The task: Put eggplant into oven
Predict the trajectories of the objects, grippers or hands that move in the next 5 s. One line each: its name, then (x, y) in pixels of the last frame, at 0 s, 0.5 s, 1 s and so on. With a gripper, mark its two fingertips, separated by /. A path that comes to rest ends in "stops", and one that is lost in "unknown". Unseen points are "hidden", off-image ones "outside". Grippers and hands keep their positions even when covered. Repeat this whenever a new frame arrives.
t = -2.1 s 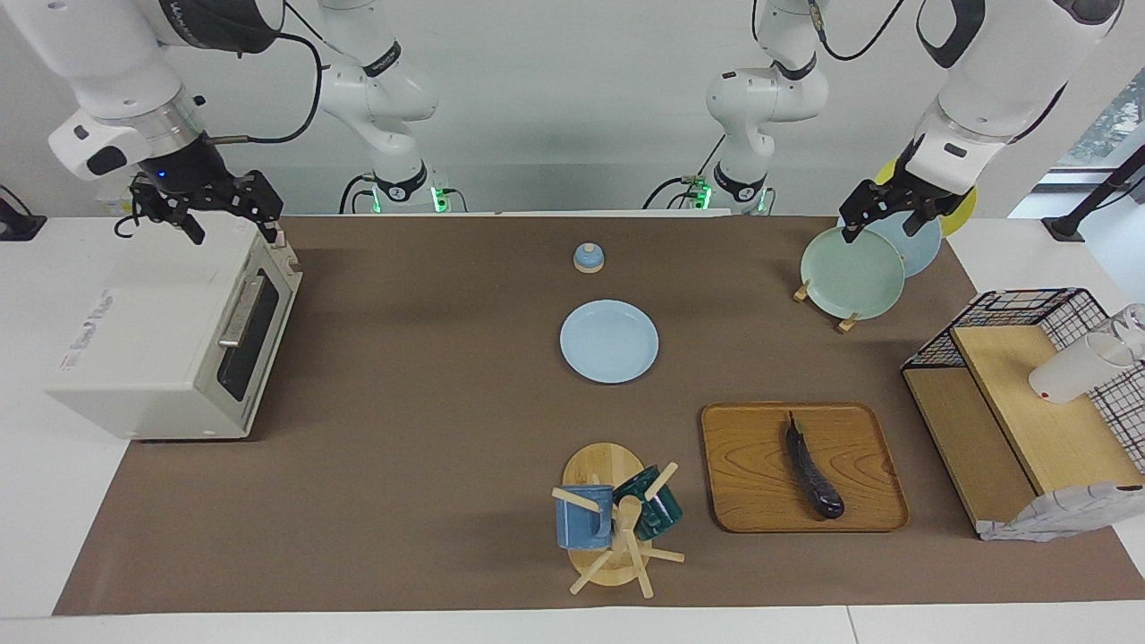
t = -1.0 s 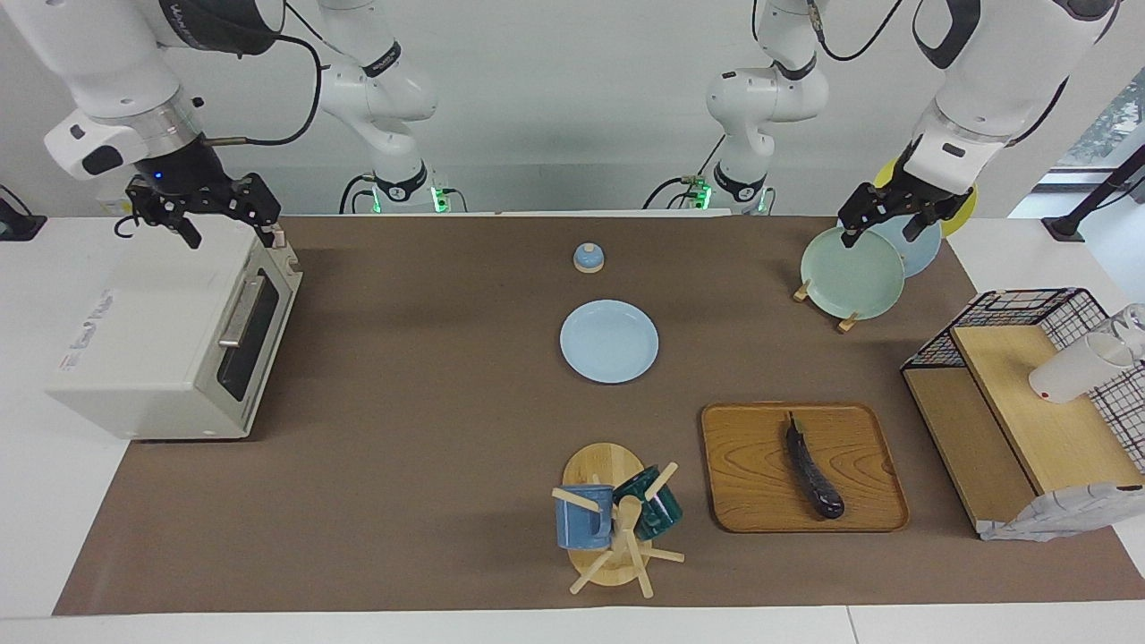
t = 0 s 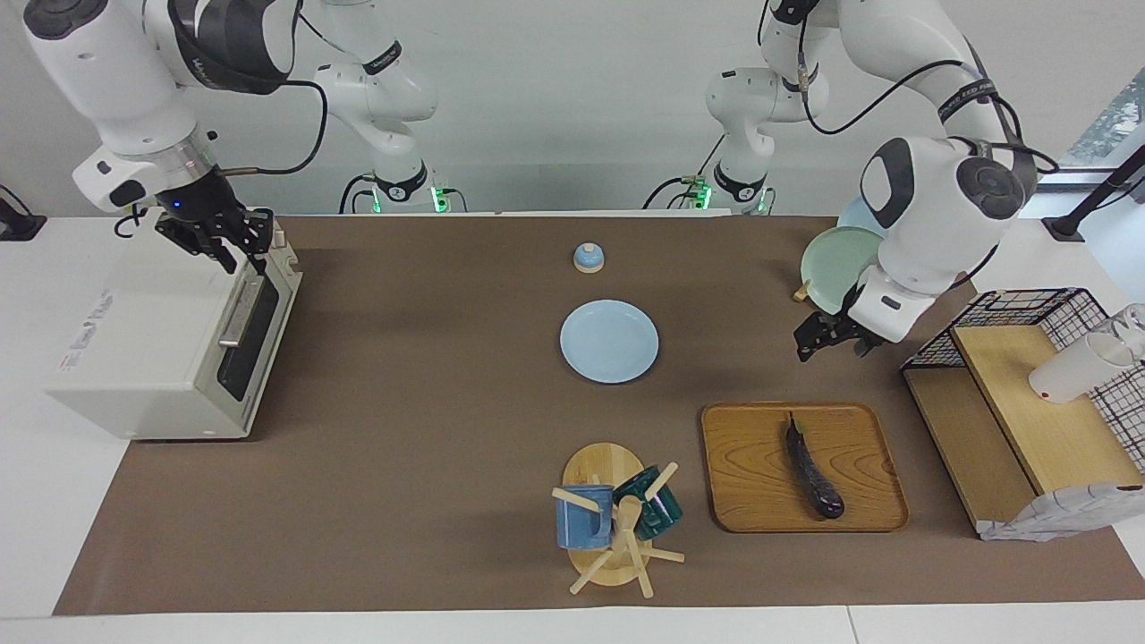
dark purple eggplant: (814, 472) (814, 472) (814, 472) (814, 472) (814, 472) (794, 442) (742, 372) (615, 331) (598, 329) (612, 342) (621, 349)
oven door with glass window: (249, 334) (249, 334) (249, 334) (249, 334) (252, 336) (267, 342) (288, 351) (309, 361) stops
robot's left gripper: (806, 358)/(858, 353) (775, 410)/(824, 406) (774, 439)/(822, 435) (777, 448)/(820, 446) (792, 450)/(807, 450) (792, 438)/(806, 438) (715, 343)/(729, 342) (596, 312)/(609, 312) (581, 314)/(593, 314) (594, 324)/(606, 324) (604, 331)/(617, 331)
robot's right gripper: (232, 269)/(260, 268) (233, 268)/(234, 268) (236, 291)/(236, 291) (248, 311)/(249, 311) (261, 315)/(262, 315) (306, 330)/(307, 330) (334, 352)/(334, 352) (361, 378)/(362, 378) (393, 379)/(403, 380) (404, 375)/(427, 377) (390, 374)/(436, 375)

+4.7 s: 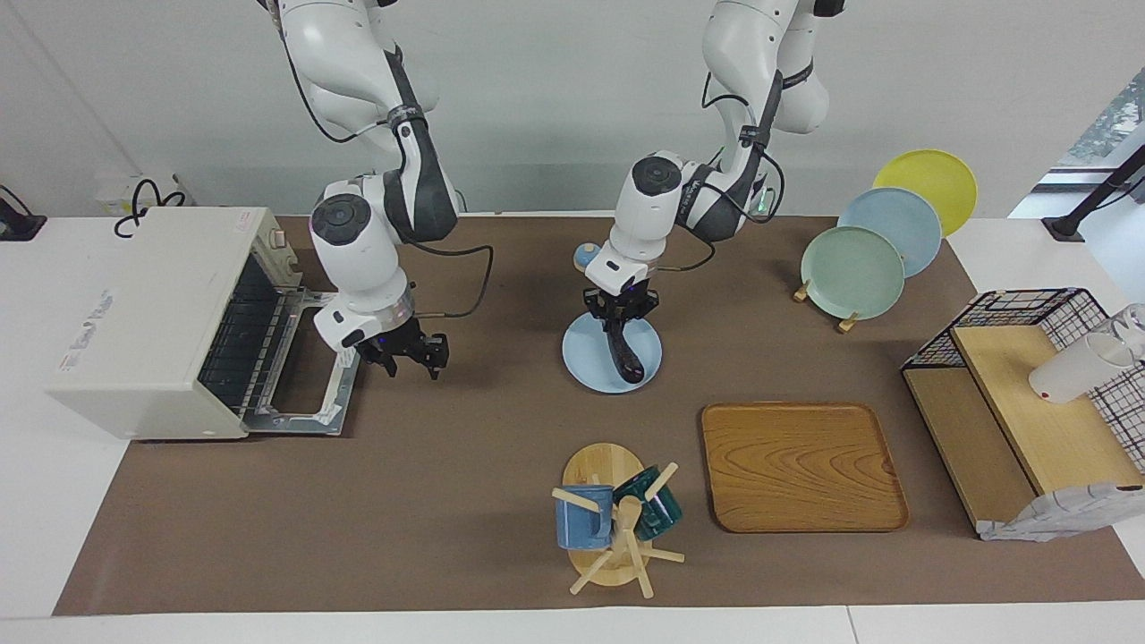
dark purple eggplant: (621, 349) (621, 349) (619, 349) (619, 349) (619, 349) (619, 349) (598, 346) (578, 344) (549, 342) (386, 342) (316, 322)
light blue plate: (612, 351) (612, 351) (612, 351) (612, 351) (612, 351) (611, 351) (590, 349) (569, 347) (540, 345) (384, 338) (319, 317)
robot's left gripper: (605, 331)/(618, 332) (604, 331)/(617, 332) (621, 331)/(667, 328) (774, 309)/(828, 305) (838, 254)/(893, 252) (816, 242)/(872, 241) (826, 240)/(883, 239) (821, 248)/(879, 248) (824, 242)/(881, 241) stops
robot's right gripper: (395, 374)/(433, 376) (388, 374)/(436, 376) (386, 375)/(438, 376) (473, 353)/(528, 350) (600, 336)/(652, 336) (647, 339)/(693, 334) (645, 353)/(677, 350) (654, 352)/(660, 351) (589, 338)/(590, 338) (436, 336)/(438, 336) (371, 318)/(373, 318)

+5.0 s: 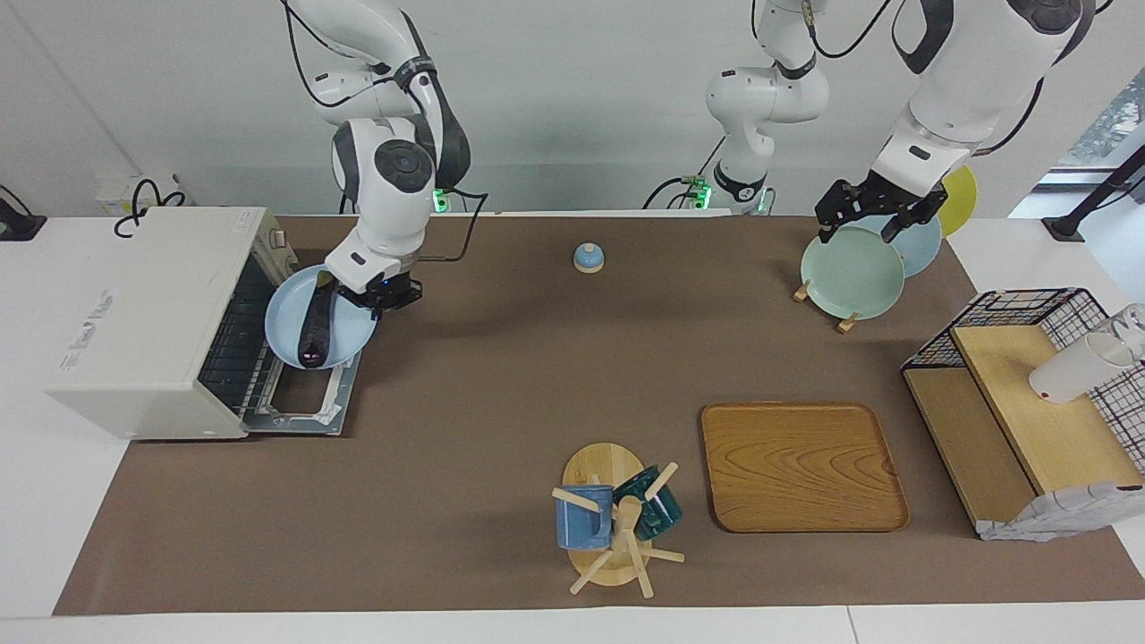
dark purple eggplant: (317, 322) (296, 324) (276, 327) (256, 329) (260, 329) (259, 329) (259, 329) (259, 329) (250, 329) (227, 327) hidden
light blue plate: (320, 317) (297, 321) (273, 326) (251, 331) (256, 331) (256, 331) (256, 331) (256, 331) (247, 330) (220, 327) (207, 327)
oven door with glass window: (311, 361) (311, 361) (311, 361) (311, 361) (311, 361) (311, 361) (311, 361) (310, 361) (299, 356) (266, 340) (250, 334)
robot's right gripper: (374, 317)/(376, 317) (316, 322)/(317, 322) (296, 323)/(298, 323) (284, 325)/(306, 323) (316, 329)/(340, 327) (372, 350)/(373, 350) (377, 367)/(377, 367) (363, 368)/(364, 368) (355, 359)/(355, 359) (268, 316)/(269, 316) (241, 282)/(251, 281)

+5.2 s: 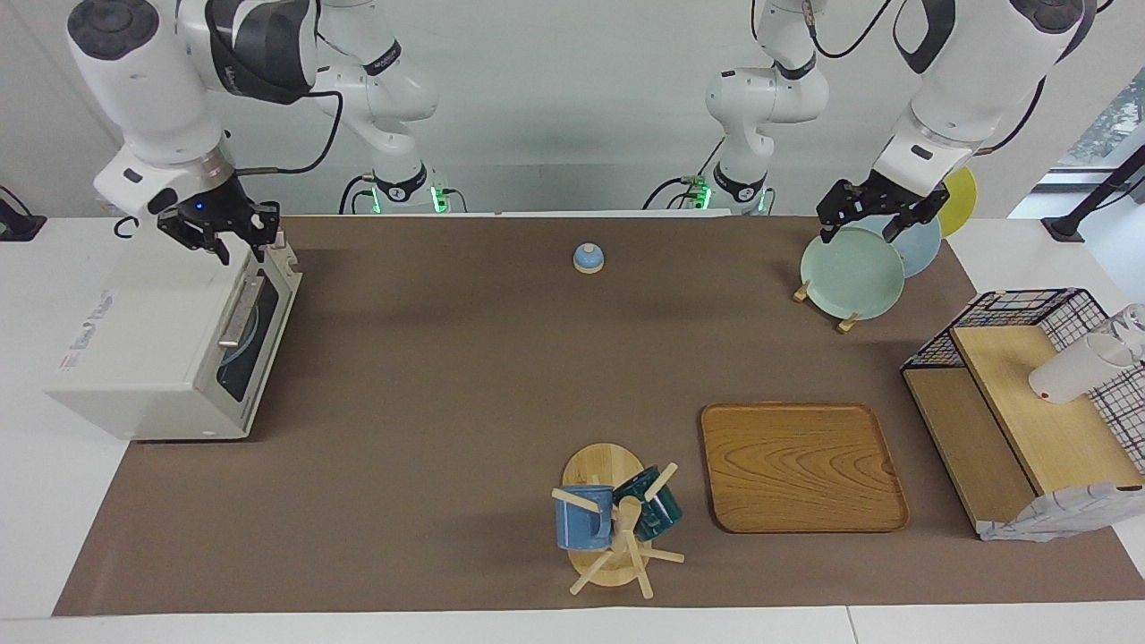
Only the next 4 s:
robot's right gripper: (227, 259)/(259, 257) (199, 247)/(268, 243) (195, 240)/(264, 239) (187, 226)/(254, 229) (183, 230)/(250, 232) (205, 232)/(274, 231) stops

